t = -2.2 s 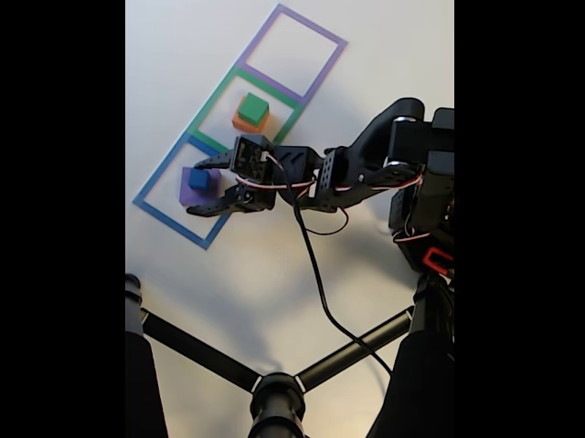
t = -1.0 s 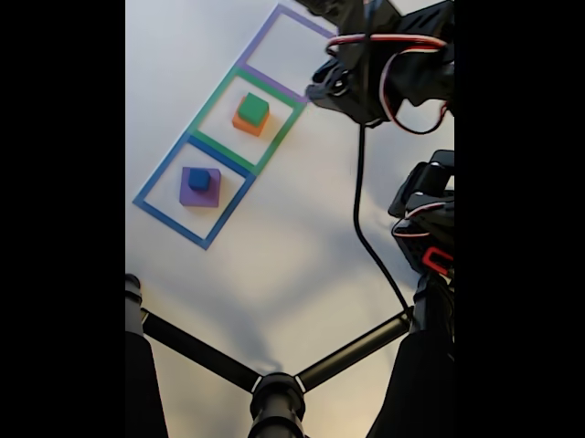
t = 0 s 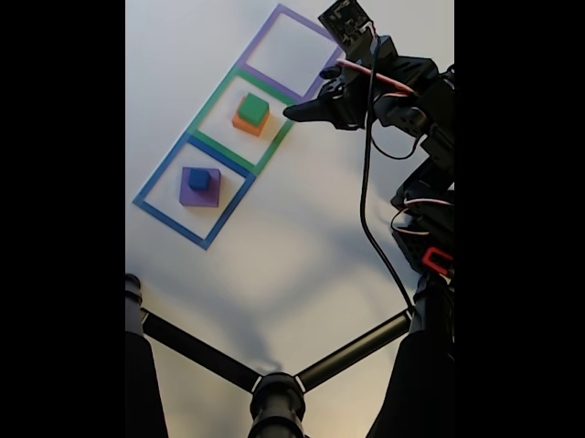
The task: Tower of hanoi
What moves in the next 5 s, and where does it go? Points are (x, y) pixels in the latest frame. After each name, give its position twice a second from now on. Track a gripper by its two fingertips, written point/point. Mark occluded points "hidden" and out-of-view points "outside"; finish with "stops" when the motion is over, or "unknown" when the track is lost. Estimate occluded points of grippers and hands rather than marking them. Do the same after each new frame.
green cube: (253, 109) (253, 109) (253, 109) (253, 109) (253, 109) (253, 109) (253, 108) (254, 106) (256, 104) (256, 86) (256, 57)
black robot gripper: (320, 74)/(284, 112) (290, 77)/(256, 123) (277, 82)/(244, 130) (273, 85)/(241, 132) (266, 83)/(234, 129) (262, 85)/(233, 126) (262, 88)/(236, 126) (262, 89)/(239, 121) (262, 91)/(243, 116) (263, 74)/(244, 97) (265, 45)/(243, 68)

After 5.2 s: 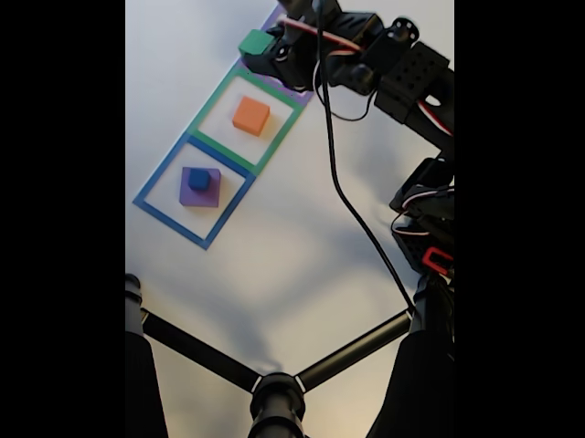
green cube: (256, 46) (321, 20) (341, 15) (325, 23) (312, 36) (303, 45) (299, 48) stops
black robot gripper: (266, 33)/(242, 57) (331, 9)/(308, 29) (350, 5)/(328, 23) (335, 15)/(310, 31) (322, 27)/(297, 41) (313, 36)/(289, 50) (308, 38)/(281, 55) (307, 38)/(272, 60) (305, 32)/(275, 50) (308, 32)/(300, 40) (315, 67)/(309, 78)

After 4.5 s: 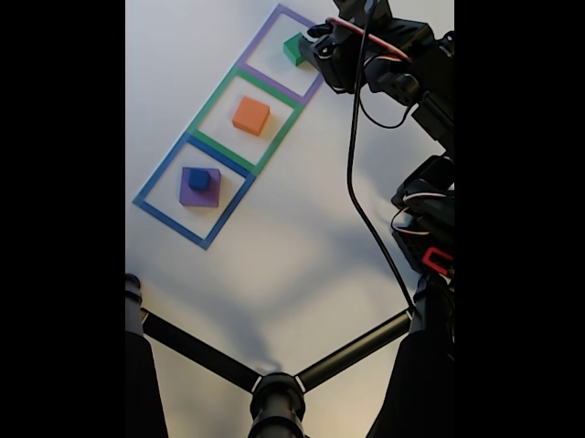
black robot gripper: (308, 32)/(300, 40) (315, 67)/(309, 78) (307, 108)/(304, 120) (287, 138)/(284, 151) (260, 151)/(251, 187) (241, 159)/(232, 212) (227, 160)/(221, 216) (216, 158)/(209, 215) (207, 156)/(199, 214) (203, 158)/(194, 213) (199, 162)/(191, 212)

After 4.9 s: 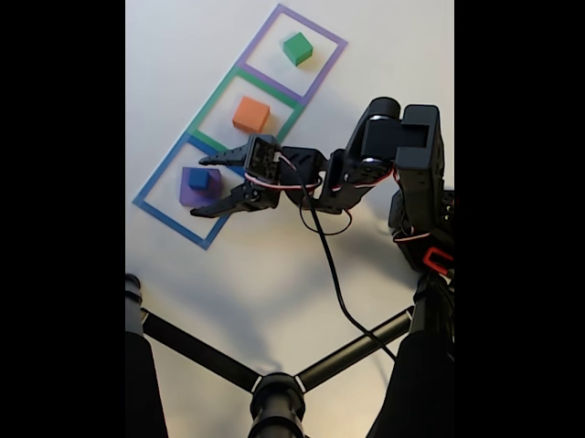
small blue cube: (199, 179) (199, 179) (198, 179) (196, 180) (174, 144) (207, 77) (271, 33) (317, 9) hidden (333, 13) (313, 22)
black robot gripper: (199, 162)/(191, 213) (197, 165)/(189, 207) (198, 166)/(190, 190) (195, 168)/(186, 190) (175, 130)/(165, 157) (214, 64)/(199, 93) (281, 22)/(263, 49) (331, 1)/(312, 19) (352, 1)/(332, 11) (342, 7)/(319, 22) (322, 16)/(300, 28)

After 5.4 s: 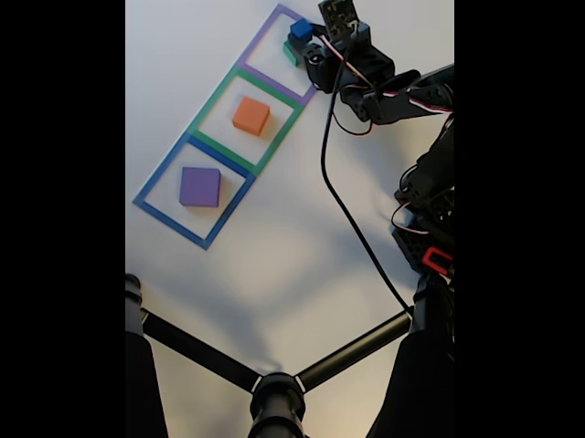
small blue cube: (302, 30) (301, 36) (299, 37) (298, 38) (292, 43) stops
black robot gripper: (310, 24)/(289, 36) (309, 31)/(286, 42) (307, 31)/(285, 43) (307, 32)/(278, 47) (296, 20)/(261, 45) (298, 1)/(281, 15) (308, 18)/(286, 50) (319, 36)/(291, 85) (306, 65)/(271, 120) (289, 83)/(252, 137) (281, 85)/(246, 140)

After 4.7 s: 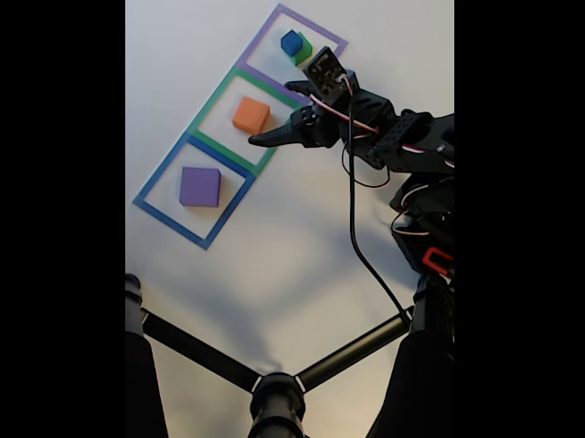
orange cube: (250, 116) (250, 116) (250, 116) (250, 116) (250, 116) (251, 114) (255, 107) (250, 104) (235, 94) (228, 86) (265, 117)
black robot gripper: (285, 85)/(250, 140) (278, 86)/(243, 140) (270, 87)/(236, 140) (268, 89)/(236, 139) (265, 92)/(236, 137) (265, 93)/(237, 130) (263, 91)/(242, 119) (259, 88)/(236, 117) (243, 78)/(221, 110) (235, 65)/(214, 103) (269, 92)/(253, 138)

